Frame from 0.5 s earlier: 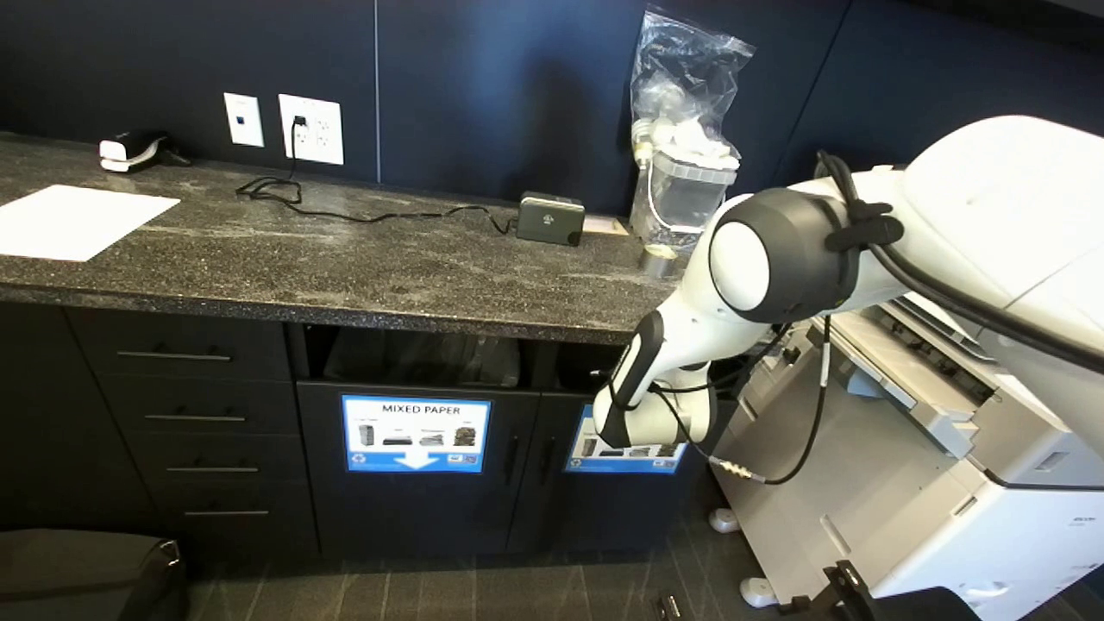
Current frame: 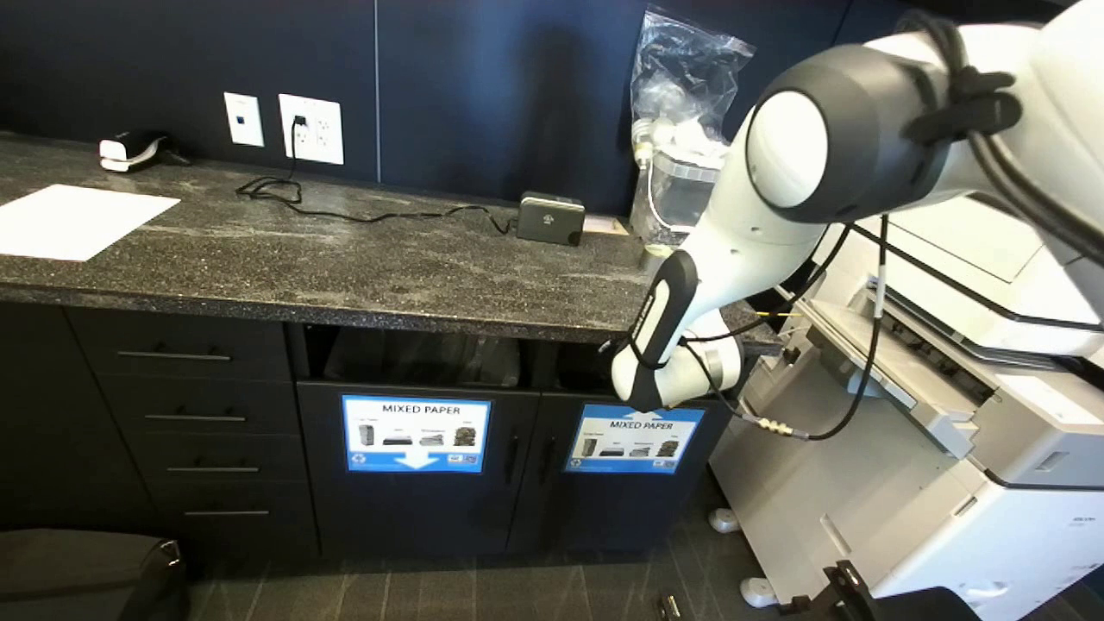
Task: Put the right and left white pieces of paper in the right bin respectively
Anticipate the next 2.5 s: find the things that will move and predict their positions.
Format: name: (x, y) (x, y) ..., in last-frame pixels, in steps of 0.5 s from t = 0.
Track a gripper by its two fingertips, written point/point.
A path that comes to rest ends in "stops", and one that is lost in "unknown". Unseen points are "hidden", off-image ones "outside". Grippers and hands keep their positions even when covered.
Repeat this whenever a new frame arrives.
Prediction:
gripper: (656, 378)/(623, 397) (675, 362)/(648, 384) (738, 320)/(709, 333) (822, 284)/(787, 296) (874, 270)/(826, 276) (892, 286)/(827, 287)

